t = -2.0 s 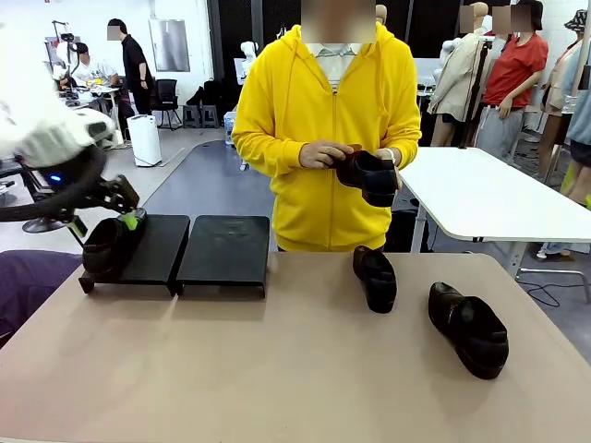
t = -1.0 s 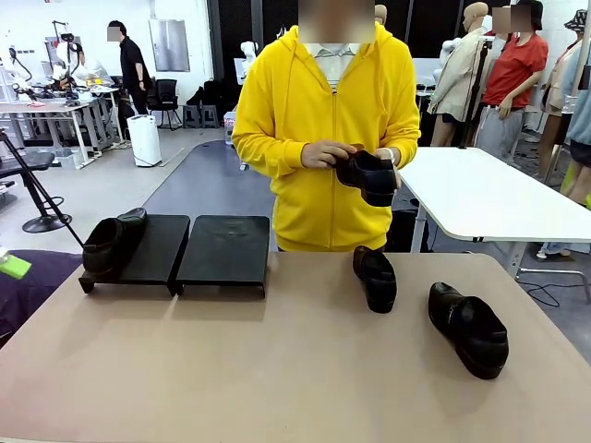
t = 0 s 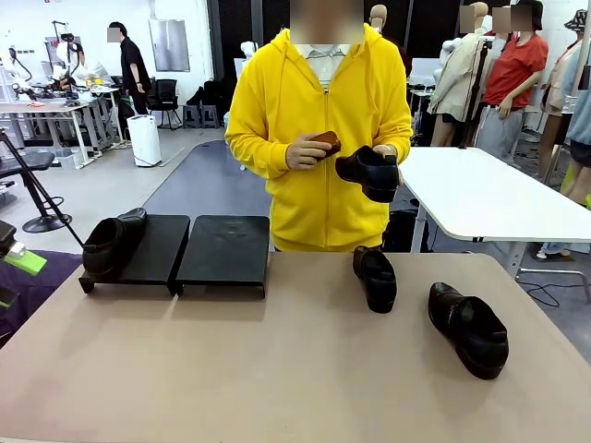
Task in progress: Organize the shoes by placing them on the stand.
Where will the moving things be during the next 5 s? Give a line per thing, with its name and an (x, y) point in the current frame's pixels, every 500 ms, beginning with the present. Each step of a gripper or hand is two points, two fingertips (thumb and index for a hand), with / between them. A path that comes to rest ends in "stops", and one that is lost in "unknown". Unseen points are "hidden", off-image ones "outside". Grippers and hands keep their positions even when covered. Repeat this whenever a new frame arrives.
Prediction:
black leather shoe: (369, 173) (371, 174) (376, 179) (396, 200) (416, 220) (436, 240) (456, 260) (476, 281) (496, 301) (516, 321) (528, 333)
hand on the right: (374, 150)/(400, 184) (376, 152)/(401, 186) (377, 156)/(401, 191) (376, 170)/(399, 202) (376, 184)/(396, 214) (376, 198)/(393, 225) (376, 212)/(391, 236) (376, 226)/(388, 248) (375, 241)/(386, 259) (375, 255)/(383, 271) (375, 263)/(382, 278)
robot's right gripper: outside outside (550, 324)/(500, 291) outside outside outside outside outside outside outside (500, 259)/(460, 232)

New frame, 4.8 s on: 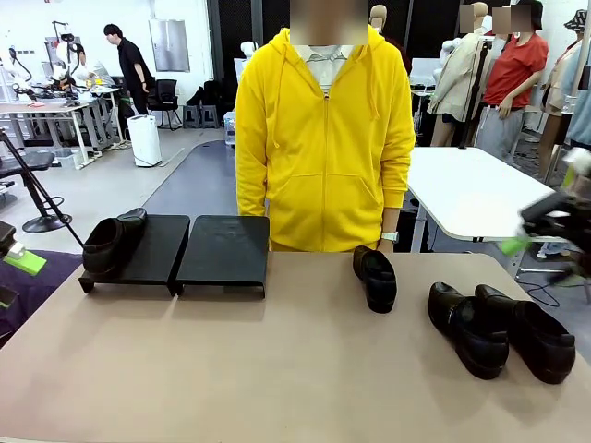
black leather shoe with strap: (375, 279) (375, 279) (375, 279) (375, 279) (375, 279) (375, 279) (375, 279) (375, 279) (377, 275) (385, 257) (424, 275)
hand on the right: (375, 263)/(381, 278) (376, 263)/(383, 278) (380, 263)/(386, 278) (388, 263)/(394, 278) (394, 260)/(401, 275) stops
robot's right gripper: (554, 288)/(510, 254) (468, 246)/(430, 224) (476, 252)/(438, 231) (413, 248)/(383, 239) (382, 260)/(351, 255) (375, 265)/(342, 262) (374, 265)/(342, 262) (365, 271)/(348, 269) (361, 272)/(360, 272) (378, 248)/(376, 248) (414, 239)/(413, 239)

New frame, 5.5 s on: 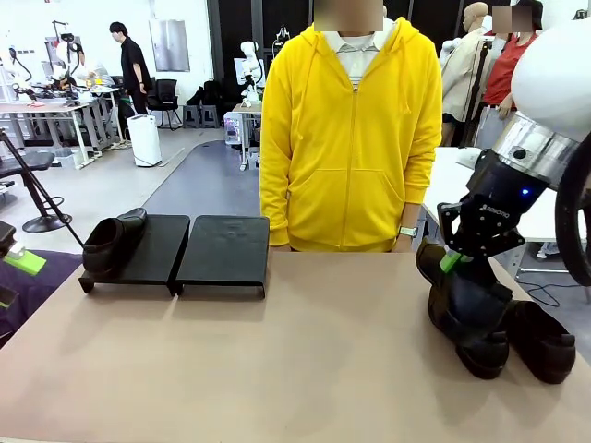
black leather shoe with strap: (463, 293) (459, 295) (342, 305) (289, 317) (274, 335) (274, 337) (271, 340) stops
robot's right gripper: (448, 269)/(446, 269) (443, 273)/(441, 273) (327, 286)/(325, 286) (270, 302)/(268, 302) (258, 327)/(257, 327) (256, 330)/(253, 330) (261, 325)/(239, 324) (325, 288)/(277, 282) (463, 316)/(411, 292) (568, 263)/(542, 218) (534, 342)/(492, 305)

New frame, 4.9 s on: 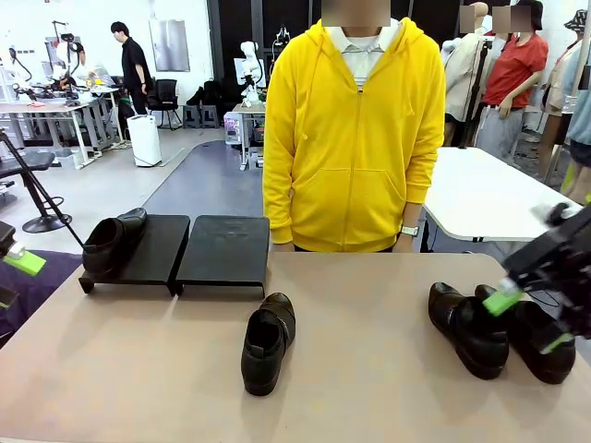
robot's left gripper: (39, 270)/(13, 298) (39, 270)/(13, 298) (39, 270)/(13, 298) (56, 269)/(30, 296) (234, 298)/(191, 305) (248, 309)/(208, 305) (250, 313)/(210, 307) (256, 340)/(217, 334) (259, 337)/(223, 332) (253, 339)/(236, 337) (251, 337)/(249, 337)
robot's right gripper: (537, 345)/(494, 308) (560, 316)/(522, 274) stops

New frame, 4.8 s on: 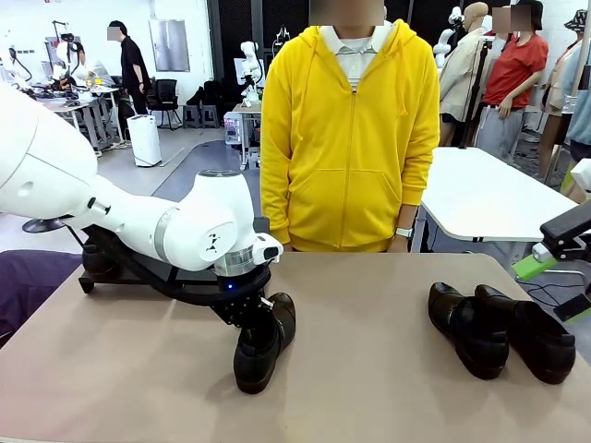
black leather shoe with strap: (264, 342) (256, 322) (188, 270) (113, 258) (109, 256) (131, 232) (150, 222) (157, 224) (156, 226) (158, 234) (162, 239)
robot's left gripper: (251, 338)/(247, 338) (248, 323)/(246, 323) (180, 266)/(177, 266) (80, 258)/(77, 259) (93, 257)/(91, 258) (111, 237)/(109, 237) (136, 222)/(134, 222) (143, 227)/(141, 227) (143, 230)/(141, 230) (150, 225)/(136, 226) (158, 214)/(129, 214)

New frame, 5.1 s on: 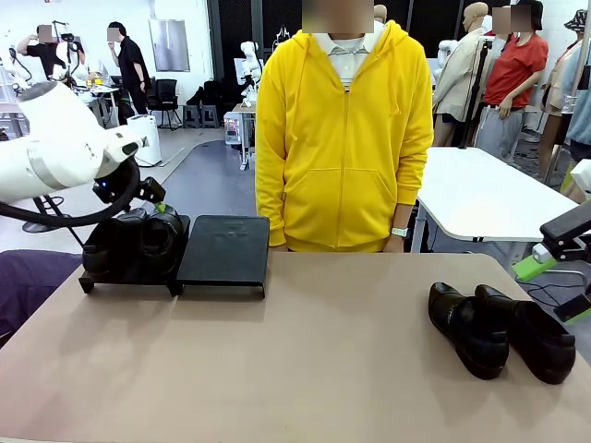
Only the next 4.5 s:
robot's left gripper: (160, 208)/(129, 207) (137, 195)/(107, 195) (55, 224)/(41, 243) outside (10, 253)/outside stops
robot's right gripper: (557, 318)/(519, 276) (557, 318)/(519, 276) (557, 318)/(519, 277) (558, 319)/(519, 277) (558, 319)/(519, 277) (558, 319)/(519, 277) (511, 317)/(457, 301) (545, 315)/(494, 304) (542, 316)/(492, 305) (526, 325)/(480, 315)

